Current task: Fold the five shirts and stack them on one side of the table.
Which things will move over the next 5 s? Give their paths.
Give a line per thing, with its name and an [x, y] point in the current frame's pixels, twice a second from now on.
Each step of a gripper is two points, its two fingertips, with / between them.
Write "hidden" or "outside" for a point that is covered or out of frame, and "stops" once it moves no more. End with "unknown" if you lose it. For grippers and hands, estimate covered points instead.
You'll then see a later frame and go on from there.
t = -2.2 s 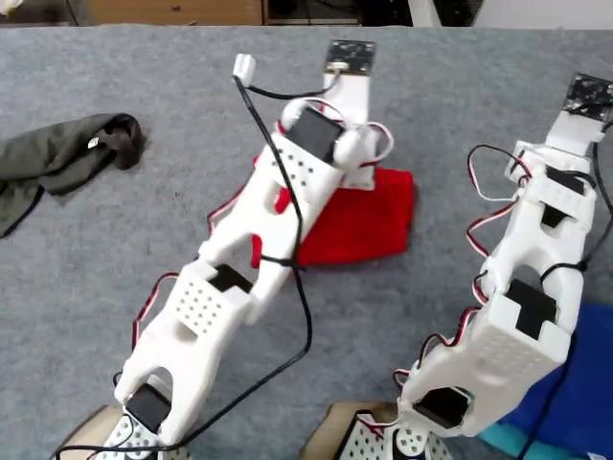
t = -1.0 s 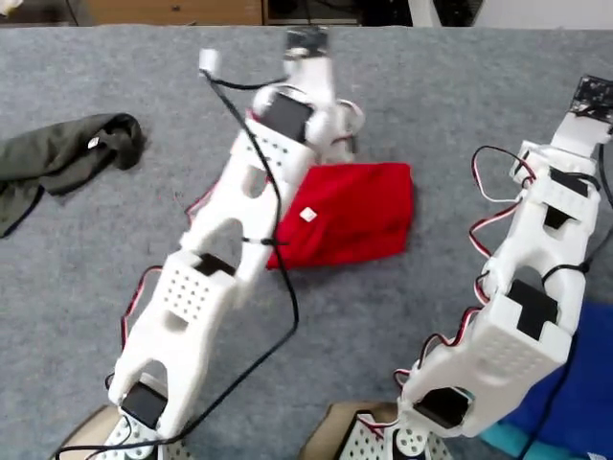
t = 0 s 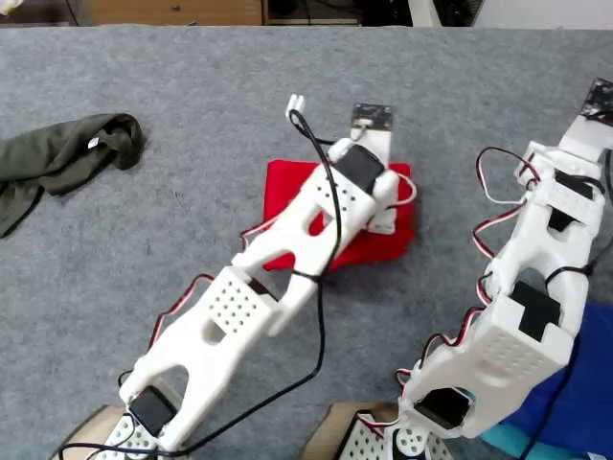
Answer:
red shirt: [338, 215] [339, 218] [339, 221] [343, 229] [347, 237] [348, 238] [348, 238] [348, 238] [349, 237] [351, 234] [354, 228]
left gripper: [352, 235]/[362, 237] [345, 224]/[354, 225] [340, 218]/[350, 219] [357, 239]/[366, 240] [373, 255]/[383, 257] [352, 233]/[362, 235] [210, 158]/[221, 156] [115, 155]/[126, 150] stops
right gripper: [541, 206]/[531, 201] [548, 208]/[537, 203] [553, 210]/[542, 204] [553, 210]/[542, 204] [553, 210]/[542, 204] [546, 205]/[535, 200] [502, 190]/[489, 189] [453, 203]/[441, 206] [434, 223]/[423, 224] [430, 216]/[421, 217] [425, 196]/[418, 199]

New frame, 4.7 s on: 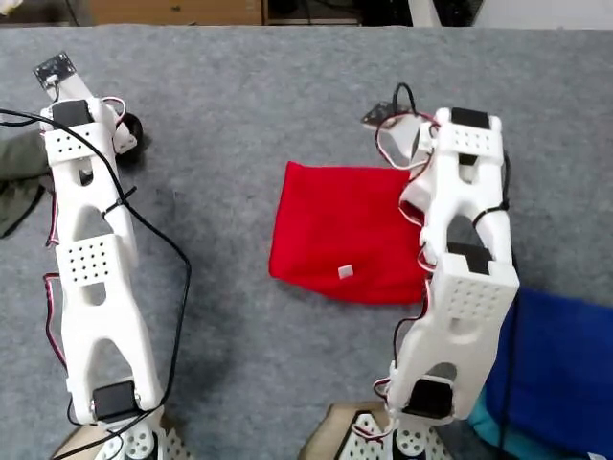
red shirt: [352, 233] [354, 225] [351, 213] stops
left gripper: [115, 157]/[125, 151] [115, 157]/[125, 151] [115, 157]/[125, 151] [115, 157]/[125, 151] [115, 157]/[125, 151] [115, 157]/[125, 151] [115, 157]/[125, 151] [115, 157]/[125, 151] [117, 157]/[128, 152] [129, 157]/[140, 152] [143, 155]/[154, 152]
right gripper: [428, 213]/[420, 215] [423, 185]/[416, 188] [408, 167]/[400, 170] [407, 176]/[395, 178] [393, 206]/[380, 209] [398, 223]/[386, 227] [406, 247]/[392, 251] [422, 265]/[409, 269] [462, 254]/[447, 257] [502, 260]/[484, 260] [475, 243]/[454, 237]

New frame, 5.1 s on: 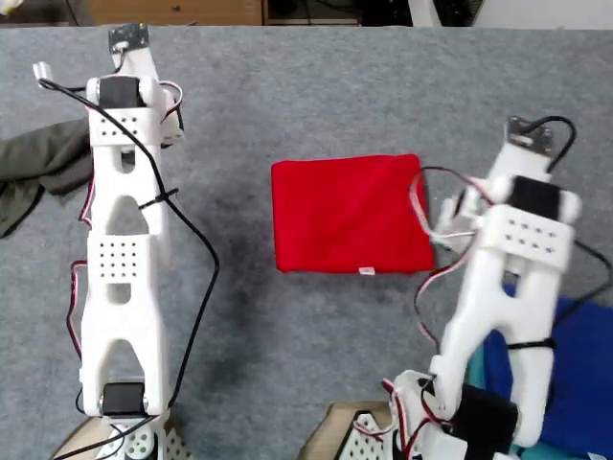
red shirt: [351, 214] [351, 214] [351, 213] [350, 213] [341, 209] [364, 204] [453, 257] [532, 323] [566, 362] [573, 370] [573, 370]
left gripper: [146, 154]/[157, 151] [132, 156]/[144, 153] [122, 157]/[134, 154] [120, 157]/[132, 154] [121, 158]/[132, 155] [121, 158]/[132, 155] [120, 158]/[132, 155] [117, 156]/[128, 154] [114, 155]/[125, 152] [61, 154]/[74, 149] [10, 153]/[23, 147]
right gripper: [469, 240]/[448, 233] [432, 232]/[405, 209] [416, 238]/[384, 200] [406, 242]/[374, 197] [391, 223]/[378, 207] [412, 214]/[403, 205] [500, 261]/[493, 251] [580, 345]/[579, 334] [608, 396]/[610, 384] [607, 400]/[610, 373] [592, 371]/[589, 334]

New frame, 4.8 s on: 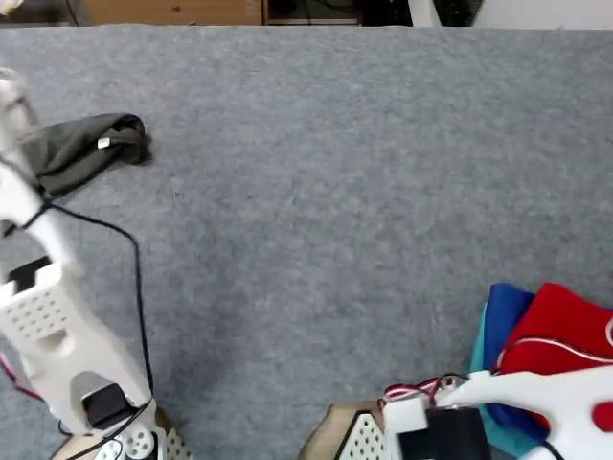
white printed shirt: hidden hidden hidden hidden hidden hidden [198, 210] [203, 213] [205, 214] [213, 209] [249, 192]
left gripper: [10, 153]/[23, 147] outside outside outside outside outside [273, 190]/[284, 192] outside outside outside outside
right gripper: [604, 397]/[608, 356] [573, 333]/[561, 300] [527, 290]/[509, 265] [523, 286]/[504, 261] [522, 285]/[504, 261] [523, 286]/[505, 262] [476, 283]/[453, 269] [355, 274]/[319, 284] [266, 267]/[229, 288] [252, 243]/[238, 252] [300, 170]/[291, 174]

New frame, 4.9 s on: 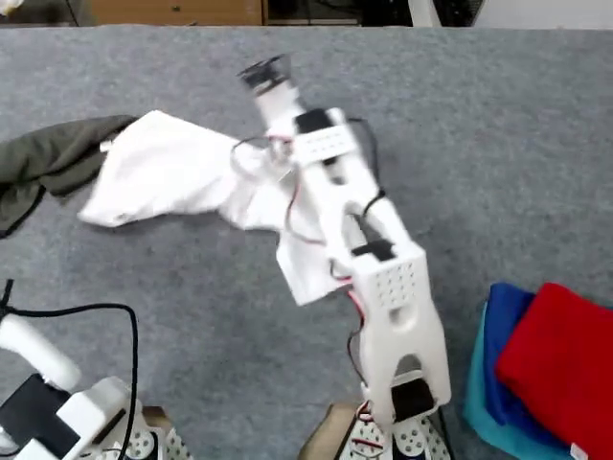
white printed shirt: [241, 195] [280, 179] [289, 174] [289, 173] [289, 173] [289, 173] [289, 173] [289, 173] [290, 173] [293, 171] [297, 171]
left gripper: outside [123, 202]/[155, 179] [138, 203]/[170, 179] [128, 201]/[151, 183] [114, 199]/[133, 185] [109, 199]/[128, 185] [109, 199]/[128, 185] [109, 199]/[128, 185] [109, 199]/[128, 185] [108, 199]/[128, 185] [146, 203]/[168, 192]
right gripper: [292, 174]/[284, 178] [331, 153]/[322, 156] [366, 133]/[354, 134] [298, 160]/[276, 167] [247, 182]/[220, 193] [240, 184]/[216, 195] [245, 180]/[226, 188] [250, 176]/[238, 181] [277, 154]/[268, 157] [334, 104]/[324, 106] [372, 84]/[363, 85]

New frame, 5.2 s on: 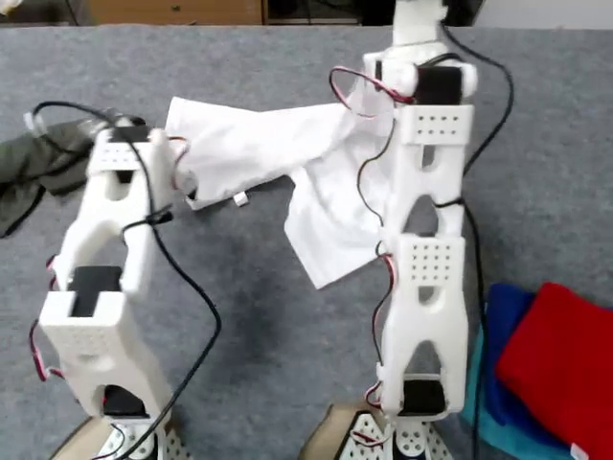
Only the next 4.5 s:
white printed shirt: [299, 171] [302, 172] [302, 172] [302, 172] [300, 172] [298, 168] [305, 139] [321, 158] [321, 268] [283, 206]
left gripper: [171, 206]/[194, 197] [192, 207]/[216, 197] [194, 208]/[217, 200] [197, 209]/[219, 202] [199, 208]/[209, 206] [160, 161]/[168, 158] [116, 85]/[124, 80] [29, 51]/[38, 44] [31, 185]/[42, 176] [59, 168]/[68, 160]
right gripper: [383, 84]/[374, 84] [381, 108]/[372, 108] [381, 108]/[372, 108] [381, 107]/[372, 107] [378, 109]/[368, 109] [384, 93]/[375, 93] [426, 18]/[412, 18] [581, 52]/[567, 49] [611, 146]/[599, 144] [465, 0]/[448, 0]

